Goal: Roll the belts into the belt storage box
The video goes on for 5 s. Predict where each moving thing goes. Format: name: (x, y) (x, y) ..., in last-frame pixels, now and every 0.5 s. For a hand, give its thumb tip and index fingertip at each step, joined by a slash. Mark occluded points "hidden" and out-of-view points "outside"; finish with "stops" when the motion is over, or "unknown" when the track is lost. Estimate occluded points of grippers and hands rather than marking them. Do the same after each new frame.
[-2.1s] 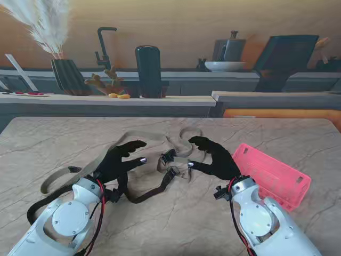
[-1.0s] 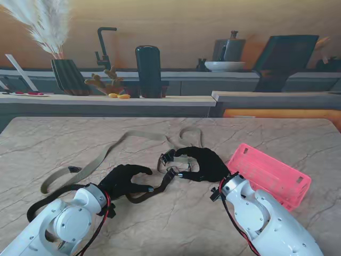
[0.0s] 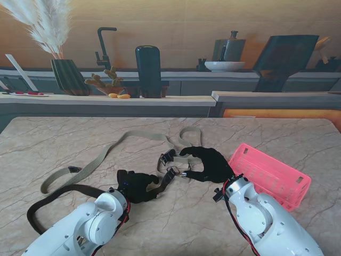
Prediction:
left hand: (158, 195)/(158, 181) (155, 193)/(157, 184) (152, 187)/(155, 180) (152, 178)/(155, 172) (154, 169)/(157, 162) (155, 167)/(158, 159) (157, 167)/(160, 158) (156, 165)/(159, 156) (155, 166)/(159, 156) (155, 167)/(158, 156) (153, 167)/(158, 151)
right hand: (182, 174)/(180, 154) (182, 173)/(180, 154) (182, 172)/(181, 154) (177, 171)/(176, 154) (169, 171)/(170, 155) (161, 173)/(163, 157) (161, 170)/(163, 157) (166, 167)/(163, 150) (166, 166)/(162, 151) (163, 166)/(160, 155) (161, 168)/(159, 156)

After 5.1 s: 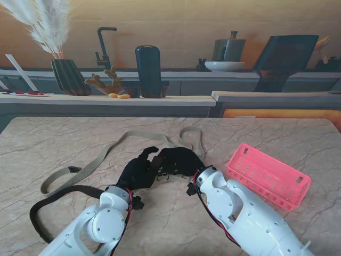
dark brown belt: (100, 192) (100, 192) (101, 192) (103, 191) (105, 190) (106, 190) (108, 189) (110, 188) stops
left hand: (153, 167)/(158, 150) (157, 167)/(161, 150) (161, 167)/(163, 150) (165, 169)/(164, 147) (169, 170)/(164, 145) (172, 170)/(165, 145) (174, 169)/(166, 148) (175, 168)/(167, 151) (174, 160)/(168, 151) (172, 158)/(168, 150) (173, 159)/(167, 146)
right hand: (160, 169)/(159, 157) (159, 167)/(158, 160) (159, 164)/(159, 159) (162, 159)/(162, 154) (165, 153)/(165, 149) (168, 149)/(169, 145) (171, 147)/(172, 143) (174, 145)/(175, 141) (175, 143)/(177, 139) (173, 142)/(175, 138) (171, 142)/(171, 138)

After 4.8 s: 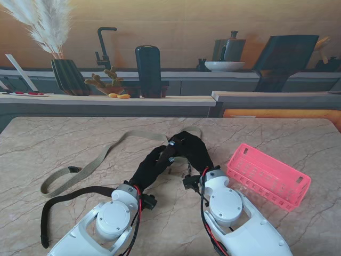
left hand: (173, 158)/(166, 147) (173, 161)/(168, 143) (170, 153)/(167, 147) (172, 156)/(168, 148) (169, 157)/(168, 148) (168, 159)/(167, 150) (170, 161)/(165, 153) (171, 162)/(164, 155) (172, 161)/(166, 156) (172, 160)/(167, 156) (169, 150)/(170, 151)
right hand: (170, 142)/(171, 139) (171, 140)/(172, 137) (172, 139)/(171, 137) (173, 139)/(172, 137) (172, 139)/(171, 137) (172, 141)/(171, 136) (174, 144)/(173, 133) (177, 150)/(173, 133) (178, 155)/(169, 140) (177, 155)/(169, 147) (176, 150)/(171, 144)

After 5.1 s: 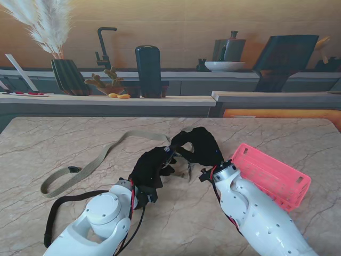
dark brown belt: (117, 189) (119, 183) (126, 178) (128, 179) (126, 180) (126, 181) (126, 181) (127, 180) (129, 184) (131, 188) (132, 190)
left hand: (168, 148)/(170, 150) (168, 147)/(166, 139) (175, 151)/(167, 139) (179, 152)/(164, 140) (176, 141)/(166, 129) (174, 136)/(163, 123) (173, 140)/(166, 128) (173, 145)/(168, 134) (177, 154)/(176, 143) (181, 165)/(185, 153) (182, 169)/(187, 157)
right hand: (176, 149)/(172, 143) (177, 136)/(175, 131) (185, 122)/(182, 115) (181, 129)/(178, 123) (175, 137)/(173, 130) (168, 155)/(172, 140) (167, 158)/(171, 139) (166, 161)/(169, 139) (173, 163)/(169, 142) (181, 164)/(169, 145) (180, 169)/(165, 154)

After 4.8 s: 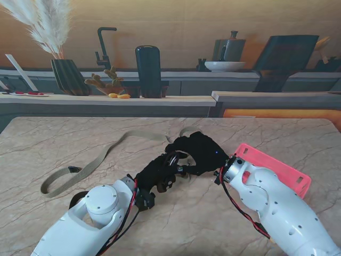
dark brown belt: (132, 189) (133, 189) (138, 181) (155, 166) (168, 156) stops
left hand: (182, 168)/(187, 156) (181, 168)/(185, 156) (178, 159)/(178, 147) (174, 151)/(171, 135) (169, 145)/(170, 133) (174, 147)/(173, 132) (173, 148)/(173, 136) (175, 148)/(173, 139) (180, 147)/(173, 141) (175, 143)/(168, 139) (160, 137)/(157, 133)
right hand: (181, 168)/(166, 150) (179, 167)/(166, 155) (181, 152)/(175, 143) (194, 132)/(193, 121) (207, 124)/(208, 112) (198, 125)/(200, 113) (195, 124)/(196, 112) (189, 124)/(190, 113) (181, 128)/(183, 116) (180, 129)/(183, 117) (182, 129)/(185, 118)

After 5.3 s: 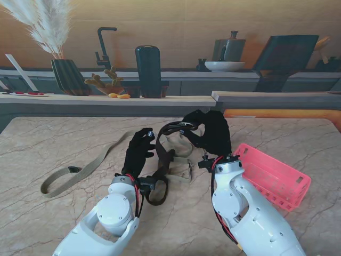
dark brown belt: (168, 156) (165, 159) (161, 162) (159, 164) (158, 163) (158, 164) (159, 166) (161, 171) (164, 176) (165, 178) (166, 179)
left hand: (151, 133)/(152, 129) (159, 136)/(159, 130) (160, 137)/(160, 131) (158, 136)/(156, 130) (164, 138)/(160, 130) (167, 139)/(166, 132) (170, 141)/(171, 135) (176, 148)/(175, 143) (181, 156)/(178, 151) (182, 160)/(179, 155) (182, 162)/(177, 157)
right hand: (181, 131)/(183, 121) (174, 134)/(176, 125) (166, 140)/(167, 130) (164, 151)/(162, 139) (164, 155)/(163, 140) (176, 154)/(175, 138) (189, 152)/(185, 136) (185, 158)/(179, 142) (182, 164)/(172, 149) (179, 167)/(167, 153) (178, 169)/(165, 156)

